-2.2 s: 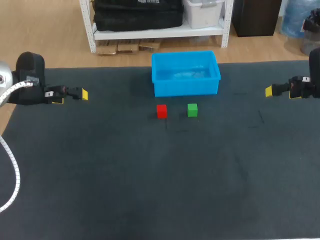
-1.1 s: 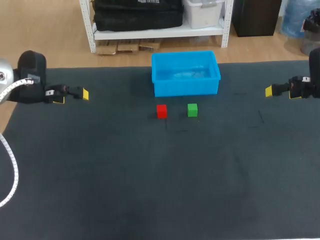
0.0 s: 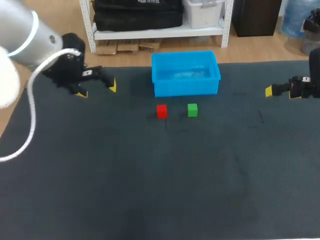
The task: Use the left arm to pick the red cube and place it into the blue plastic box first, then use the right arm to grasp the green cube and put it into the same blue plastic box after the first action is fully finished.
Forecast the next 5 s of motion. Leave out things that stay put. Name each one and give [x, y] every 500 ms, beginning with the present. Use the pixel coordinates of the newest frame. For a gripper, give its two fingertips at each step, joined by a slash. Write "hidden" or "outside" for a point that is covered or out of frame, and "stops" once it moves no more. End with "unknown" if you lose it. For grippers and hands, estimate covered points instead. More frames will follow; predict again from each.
robot's left gripper: [85, 95]/[112, 90] [100, 93]/[128, 87] [109, 88]/[138, 83] [117, 86]/[146, 83] [124, 88]/[153, 86] [127, 89]/[156, 88] [132, 92]/[161, 91] [137, 95]/[165, 94] [139, 100]/[166, 99] [143, 103]/[170, 103] [143, 108]/[170, 108]

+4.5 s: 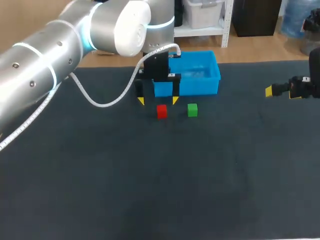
red cube: [162, 112] [162, 112] [162, 112] [162, 112] [162, 112] [162, 112] [161, 112] [157, 110] [157, 103] [157, 93] [154, 83]
robot's left gripper: [143, 103]/[170, 103] [143, 108]/[170, 108] [142, 111]/[169, 112] [142, 112]/[168, 112] [143, 113]/[168, 112] [143, 116]/[169, 115] [147, 116]/[164, 115] [151, 115]/[160, 115] [152, 109]/[161, 109] [151, 96]/[160, 96] [148, 87]/[157, 87]

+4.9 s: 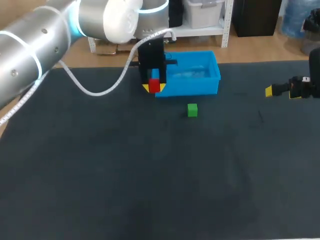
red cube: [154, 86] [153, 74] [153, 59] [155, 47] [157, 42] [161, 39] [164, 38] [165, 43] [166, 47] [165, 53] [171, 59]
robot's left gripper: [148, 90]/[158, 90] [147, 78]/[157, 78] [146, 66]/[156, 65] [150, 51]/[159, 50] [154, 46]/[163, 45] [158, 42]/[167, 41] [161, 42]/[170, 41] [163, 47]/[172, 46] [164, 52]/[172, 51] [163, 57]/[171, 56] [166, 56]/[174, 55]

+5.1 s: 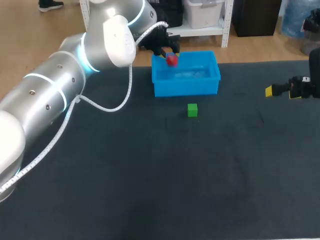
red cube: [172, 61] [191, 77] stops
robot's left gripper: [165, 56]/[176, 55] [160, 57]/[183, 54] [157, 48]/[179, 45] [143, 48]/[165, 46] [128, 54]/[149, 53] [116, 63]/[136, 64] [106, 68]/[124, 70] [97, 72]/[115, 75] stops
robot's right gripper: [267, 95]/[290, 96] [267, 95]/[290, 96] [267, 95]/[290, 96] [267, 95]/[290, 96] [267, 95]/[290, 96] [267, 95]/[290, 96] [267, 95]/[290, 96] [267, 95]/[290, 96] [267, 95]/[290, 96] [261, 97]/[283, 99] [254, 99]/[280, 101]

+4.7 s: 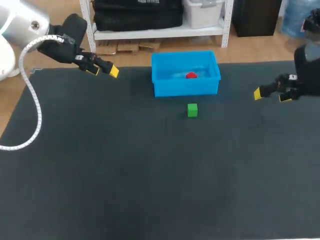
robot's right gripper: [256, 98]/[280, 100] [252, 101]/[279, 102] [246, 103]/[276, 102] [239, 102]/[269, 101] [232, 93]/[262, 92] [224, 89]/[253, 86] [211, 85]/[241, 83] [199, 87]/[228, 85] [190, 92]/[218, 89] [185, 97]/[212, 95] [181, 103]/[207, 102]

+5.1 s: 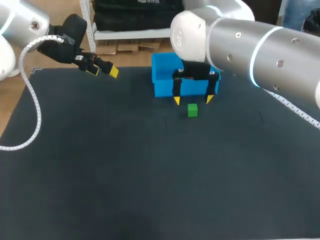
green cube: [193, 110] [193, 110] [193, 110] [193, 110] [193, 110] [191, 111] [193, 104] [195, 98] [197, 89] [197, 77] [200, 69]
robot's right gripper: [180, 104]/[206, 103] [180, 110]/[206, 108] [180, 115]/[205, 113] [179, 118]/[204, 115] [180, 118]/[201, 116] [186, 118]/[195, 117] [188, 117]/[197, 116] [190, 106]/[199, 106] [192, 96]/[201, 95] [192, 85]/[201, 83] [194, 76]/[204, 74]

